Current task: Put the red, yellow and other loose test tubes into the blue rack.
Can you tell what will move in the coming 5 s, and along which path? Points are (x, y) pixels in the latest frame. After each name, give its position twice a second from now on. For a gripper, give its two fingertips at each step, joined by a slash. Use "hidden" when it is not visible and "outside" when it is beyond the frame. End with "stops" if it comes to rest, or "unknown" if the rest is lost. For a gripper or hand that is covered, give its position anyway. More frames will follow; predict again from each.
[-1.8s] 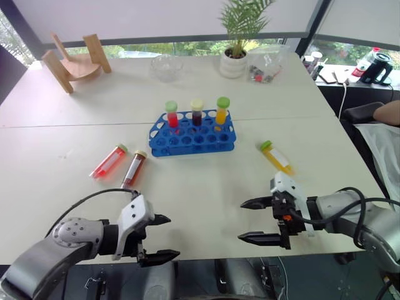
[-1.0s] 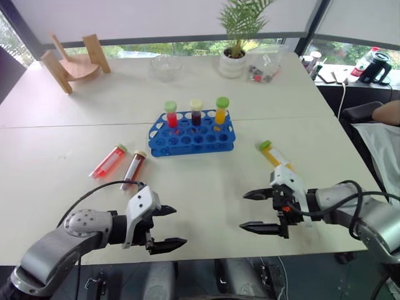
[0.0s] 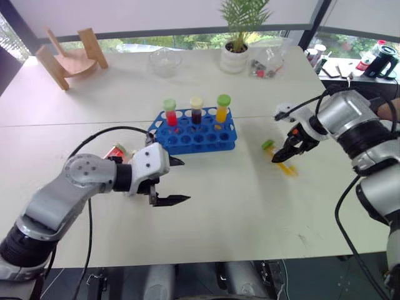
yellow test tube with green cap: (279, 157) (284, 154) (238, 114) (227, 114) (220, 121) (219, 128) (219, 129) (219, 129) (219, 129) (224, 130) (227, 131)
brown test tube with cream cap: (132, 170) (132, 170) (130, 170) (128, 171) (127, 171) (128, 171) (127, 171) (127, 171) (126, 162) (147, 135) (184, 116)
left gripper: (185, 164)/(191, 197) (181, 168)/(189, 200) (149, 147)/(160, 173) (142, 143)/(154, 166) (143, 145)/(155, 168) (130, 133)/(145, 154) (133, 144)/(143, 153) (138, 158)/(142, 167) (132, 155)/(137, 162) (147, 129)/(155, 133) (184, 110)/(193, 113)
right gripper: (279, 152)/(272, 161) (284, 149)/(279, 159) (243, 109)/(229, 115) (233, 110)/(219, 114) (225, 117)/(212, 121) (224, 112)/(201, 128) (210, 149)/(201, 180) (203, 158)/(193, 189) (216, 164)/(205, 193) (229, 163)/(218, 190) (235, 156)/(223, 181)

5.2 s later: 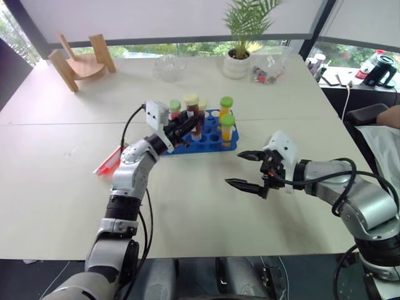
brown test tube with cream cap: (194, 117) (201, 121) (198, 127) (198, 132) (196, 131) (195, 131) (194, 131) (199, 130) (203, 130) stops
red test tube with green cap: (112, 160) (111, 160) (110, 161) (108, 161) (107, 162) (107, 163) (108, 165) (141, 108) (165, 100) (174, 118) (177, 126)
left gripper: (194, 112)/(204, 114) (199, 116)/(209, 119) (179, 109)/(193, 121) (151, 101)/(168, 121) (135, 125)/(149, 141) (120, 148)/(130, 161) (110, 163)/(114, 170) (143, 107)/(149, 116) (164, 99)/(174, 104) (173, 116)/(183, 122) (175, 124)/(184, 131)
right gripper: (237, 155)/(225, 180) (236, 152)/(222, 177) (234, 155)/(220, 179) (227, 160)/(216, 186) (219, 162)/(209, 187) (212, 163)/(201, 188) (208, 164)/(196, 189) (224, 157)/(213, 182) (226, 151)/(216, 176) (225, 148)/(214, 171) (221, 147)/(211, 172)

